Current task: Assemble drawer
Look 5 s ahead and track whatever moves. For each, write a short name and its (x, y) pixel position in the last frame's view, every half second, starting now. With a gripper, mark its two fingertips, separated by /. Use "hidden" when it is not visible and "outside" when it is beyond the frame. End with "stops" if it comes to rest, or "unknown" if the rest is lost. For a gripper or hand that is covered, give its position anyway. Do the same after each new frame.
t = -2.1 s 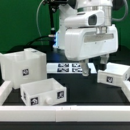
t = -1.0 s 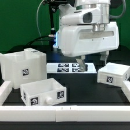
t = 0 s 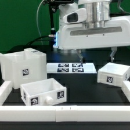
gripper: (85, 63)/(107, 62) (88, 63)/(108, 63) (94, 59)/(105, 62) (95, 59)/(105, 63) (96, 57)/(95, 62) (94, 59)/(87, 64) (93, 62)/(86, 68) (98, 55)/(91, 61) (96, 51)/(89, 56) (101, 61)/(94, 67) (100, 61)/(93, 68)

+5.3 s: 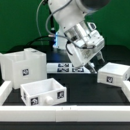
gripper: (101, 64)/(95, 71) (100, 67)/(94, 75) (99, 69)/(93, 77) (99, 67)/(93, 76) (100, 67)/(94, 78) (100, 67)/(93, 78) (100, 67)/(92, 78) (99, 67)/(96, 77) (99, 67)/(97, 77) stops

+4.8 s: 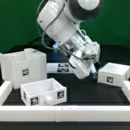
white drawer with knob: (115, 74) (115, 74) (115, 74) (115, 74) (115, 74) (116, 74) (117, 74) (117, 74) (118, 75) (119, 75) (120, 75)
large white drawer housing: (24, 68) (23, 68) (21, 67) stops
gripper: (98, 67)/(96, 77) (96, 67)/(94, 77) (100, 64)/(96, 76) (102, 64)/(99, 76) (101, 68)/(100, 72) (100, 70)/(100, 70) (101, 68)/(100, 72) (101, 65)/(99, 76) (101, 64)/(100, 76) (103, 65)/(102, 77) (105, 65)/(104, 77)

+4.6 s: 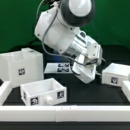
white drawer with knob: (119, 75) (120, 75) (123, 75) (123, 75) (124, 75) (127, 76) stops
gripper: (104, 65)/(103, 77) (105, 65)/(104, 77) (110, 63)/(107, 77) (111, 63)/(108, 77) (109, 64)/(109, 77) (107, 66)/(110, 75) (109, 67)/(109, 79) (109, 68)/(108, 79) (107, 72)/(103, 81) (109, 72)/(106, 80) (112, 71)/(109, 80)

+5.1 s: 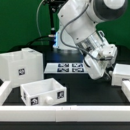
white drawer with knob: (127, 76) (127, 76) (119, 70) (110, 63) (98, 51) (93, 56) (97, 60) (92, 57) (92, 57) (95, 58) (99, 60)
gripper: (111, 72)/(109, 79) (111, 74)/(110, 77) (96, 67)/(95, 69) (91, 57)/(90, 59) (77, 43)/(77, 45) (80, 48)/(80, 50) (83, 49)/(85, 52) (84, 47)/(86, 51) (88, 49)/(91, 53) (91, 51)/(94, 54) (95, 52)/(98, 56)

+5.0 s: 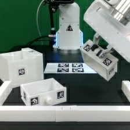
white drawer with knob: (99, 60) (103, 61) (106, 62) (115, 58) (129, 67) (111, 68) (100, 80) (98, 86) (98, 83) (98, 85) (98, 86)
gripper: (95, 52)/(98, 56) (96, 49)/(101, 51) (101, 52)/(107, 52) (106, 47)/(112, 46) (123, 53)/(129, 52) (105, 54)/(112, 54) (97, 64)/(104, 65) (96, 72)/(102, 73) (87, 71)/(108, 74) (82, 68)/(107, 72) (74, 60)/(100, 63)

